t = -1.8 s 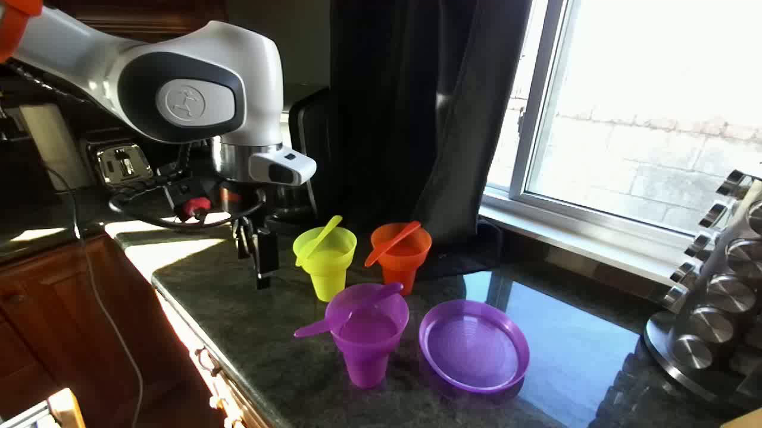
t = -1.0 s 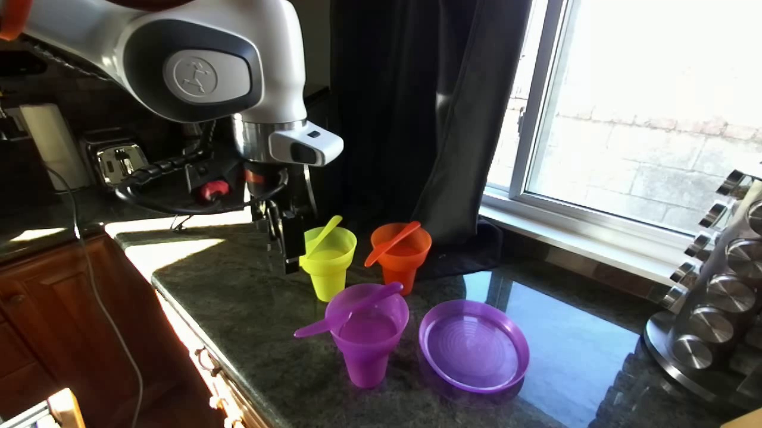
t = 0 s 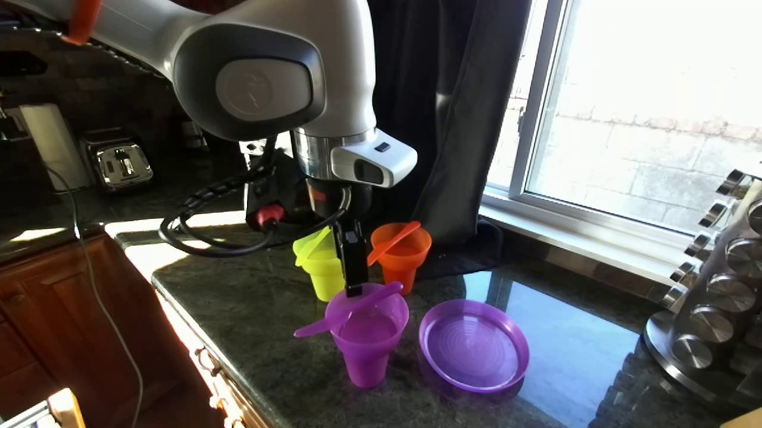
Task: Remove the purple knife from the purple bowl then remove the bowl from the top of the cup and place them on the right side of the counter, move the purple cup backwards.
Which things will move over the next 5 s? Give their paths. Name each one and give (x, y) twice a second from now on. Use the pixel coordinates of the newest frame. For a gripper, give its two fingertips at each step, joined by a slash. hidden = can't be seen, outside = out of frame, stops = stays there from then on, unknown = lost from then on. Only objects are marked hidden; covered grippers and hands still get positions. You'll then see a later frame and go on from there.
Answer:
purple plastic knife: (349, 310) (349, 310) (349, 310) (349, 311) (354, 309) (366, 301) (396, 304) (444, 324) (492, 343) (519, 359) (539, 373)
gripper: (355, 294)/(343, 255) (367, 308)/(348, 269) (373, 320)/(352, 281) (374, 320)/(362, 297) (374, 313)/(370, 305) (394, 303)/(389, 295) (403, 299)/(398, 291) (459, 310)/(450, 302) (524, 328)/(511, 321) (552, 357)/(538, 350) (563, 365)/(549, 357)

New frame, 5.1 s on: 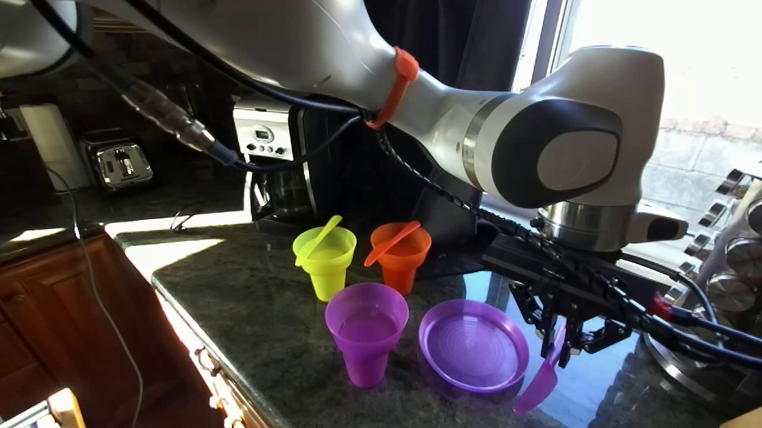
purple plastic knife: (542, 374) (546, 379) (551, 384) stops
gripper: (563, 364)/(550, 357) (566, 376)/(553, 370) (565, 379)/(553, 373) (565, 377)/(553, 371) (571, 378)/(546, 366) (598, 371)/(539, 341) (560, 367)/(497, 324) (478, 368)/(424, 322) (452, 361)/(395, 319) (443, 362)/(382, 329) (408, 354)/(369, 335)

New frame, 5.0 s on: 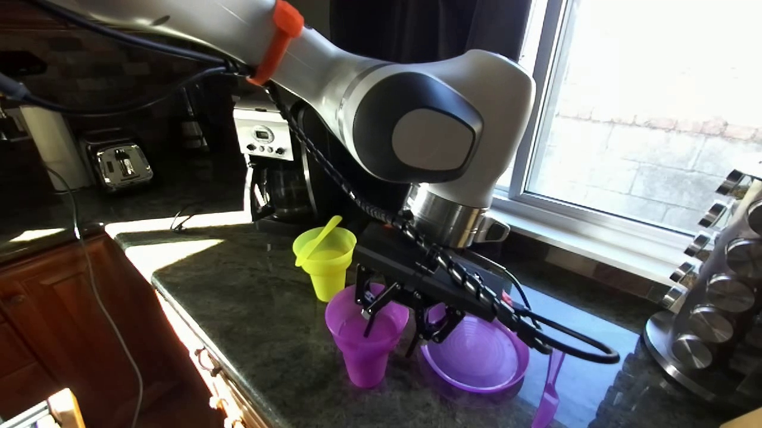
purple plastic bowl: (367, 319) (346, 324) (377, 328) (412, 331) (452, 347) (505, 372) (546, 371) (563, 365) (567, 381) stops
gripper: (408, 354)/(369, 335) (383, 338)/(379, 336) (386, 333)/(383, 332) (428, 331)/(425, 330) (494, 389)/(491, 387) outside (570, 418)/(569, 414) (574, 407)/(573, 404) outside outside outside/(572, 425)

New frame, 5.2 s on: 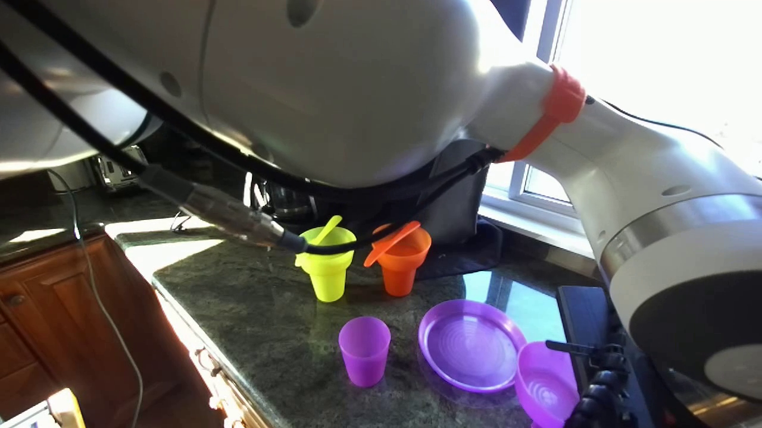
purple plastic bowl: (560, 385) (559, 413) (557, 427) stops
gripper: outside outside outside outside outside outside/(545, 412) outside/(480, 364) (453, 380)/(403, 336) (436, 368)/(380, 342) (410, 363)/(385, 354) (399, 351)/(397, 350)

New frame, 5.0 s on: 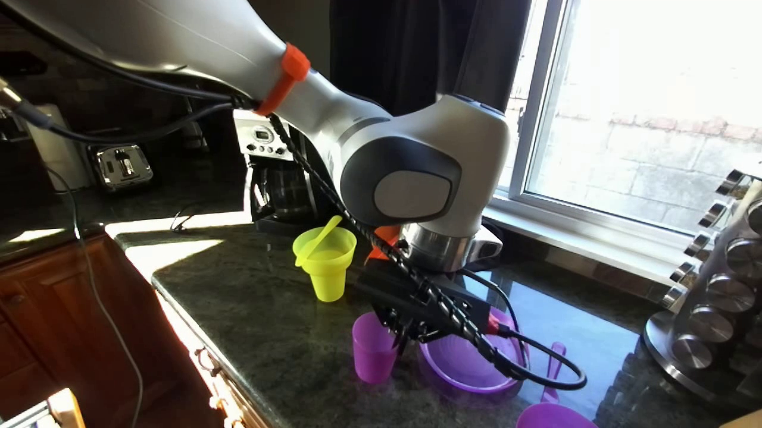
purple plastic cup: (376, 346) (412, 289) (453, 240) (477, 233) (483, 247) (479, 263) (479, 267) (479, 270) stops
gripper: (399, 351)/(397, 350) (424, 304)/(421, 302) (473, 251)/(471, 250) (498, 235)/(497, 234) (501, 253)/(500, 252) (496, 271)/(494, 270) (495, 271)/(493, 270) (496, 274)/(495, 273) (498, 280)/(491, 275) (519, 276)/(490, 256) (536, 255)/(492, 227)

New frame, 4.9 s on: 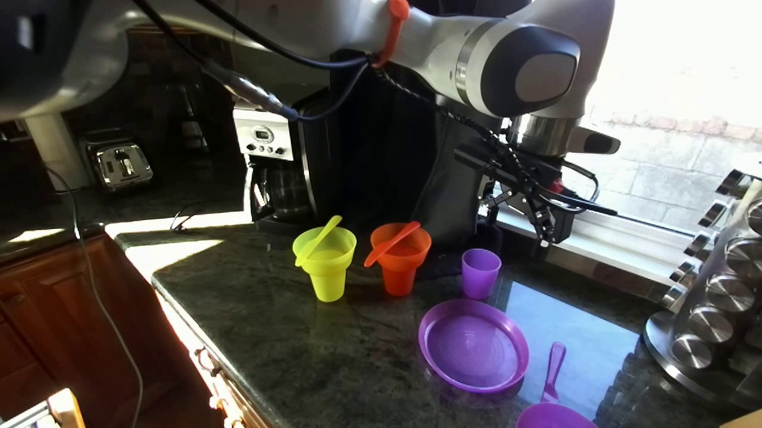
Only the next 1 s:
gripper: (536, 256)/(493, 229) (534, 261)/(486, 230) (524, 278)/(477, 241)

